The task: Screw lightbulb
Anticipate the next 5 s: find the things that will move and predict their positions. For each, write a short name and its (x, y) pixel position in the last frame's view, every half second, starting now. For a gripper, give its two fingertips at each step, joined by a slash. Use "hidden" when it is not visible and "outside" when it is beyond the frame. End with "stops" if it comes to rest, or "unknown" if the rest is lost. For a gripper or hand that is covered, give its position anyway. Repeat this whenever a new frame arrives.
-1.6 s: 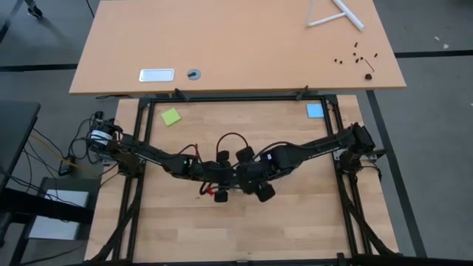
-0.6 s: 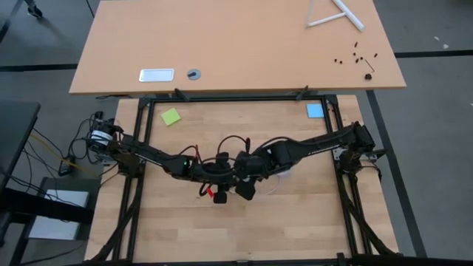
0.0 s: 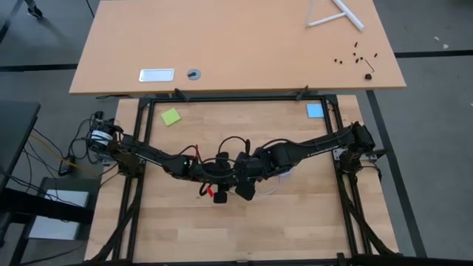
robot's right gripper: (240, 184)/(247, 171) (244, 184)/(246, 169) (250, 182)/(241, 169) (247, 185)/(241, 167) (243, 186)/(250, 169) (239, 184)/(247, 169) (241, 182)/(247, 169) (247, 183)/(241, 169) (246, 186)/(242, 166) (239, 187)/(247, 171) (238, 182)/(249, 169)

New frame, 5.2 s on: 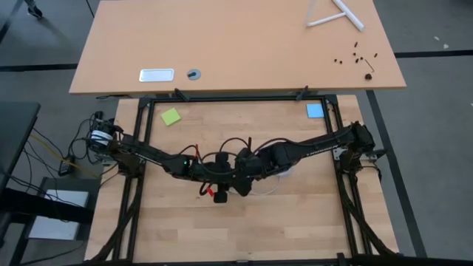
robot's right gripper: (239, 181)/(248, 169) (241, 184)/(246, 170) (246, 183)/(238, 169) (237, 189)/(240, 169) (239, 182)/(251, 167) (240, 181)/(251, 169) (244, 183)/(247, 169) (248, 182)/(241, 167) (240, 189)/(243, 169) (242, 181)/(252, 166) (239, 182)/(249, 169)

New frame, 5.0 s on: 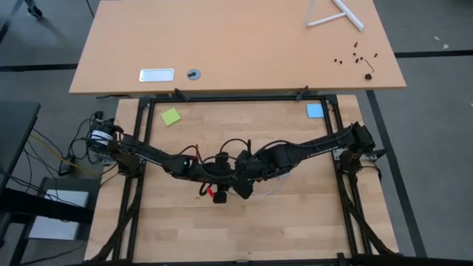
white lightbulb: hidden hidden hidden hidden (279, 183) hidden hidden hidden (274, 182) (262, 181) (237, 153)
robot's right gripper: (239, 182)/(249, 169) (239, 182)/(246, 170) (246, 184)/(242, 170) (247, 180)/(239, 165) (249, 184)/(245, 172) (262, 183)/(260, 175) (279, 188)/(279, 187) (284, 190)/(286, 182) (281, 194)/(283, 184) (274, 186)/(275, 182) (265, 137)/(265, 137)

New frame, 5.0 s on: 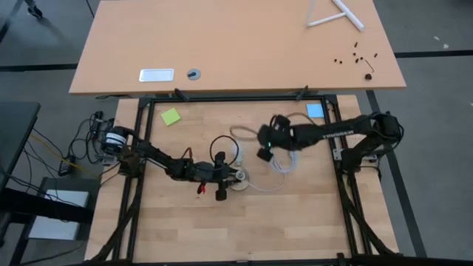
white lightbulb: (237, 153) hidden (217, 185) (230, 190) stops
robot's left gripper: (240, 173)/(241, 180) (242, 174)/(243, 181) (243, 173)/(244, 183) (240, 168)/(241, 181) (232, 165)/(233, 177) (213, 169)/(213, 171) (201, 166)/(201, 166) (195, 163)/(195, 163) (190, 159)/(190, 159) (190, 152)/(190, 152) (185, 153)/(185, 153)
robot's right gripper: (265, 137)/(265, 137) (257, 131)/(257, 131) (255, 135)/(255, 135) (254, 133)/(254, 132) (249, 150)/(249, 149) (261, 161)/(261, 161) (283, 161)/(283, 160) (295, 157)/(295, 157) (304, 156)/(304, 156) stops

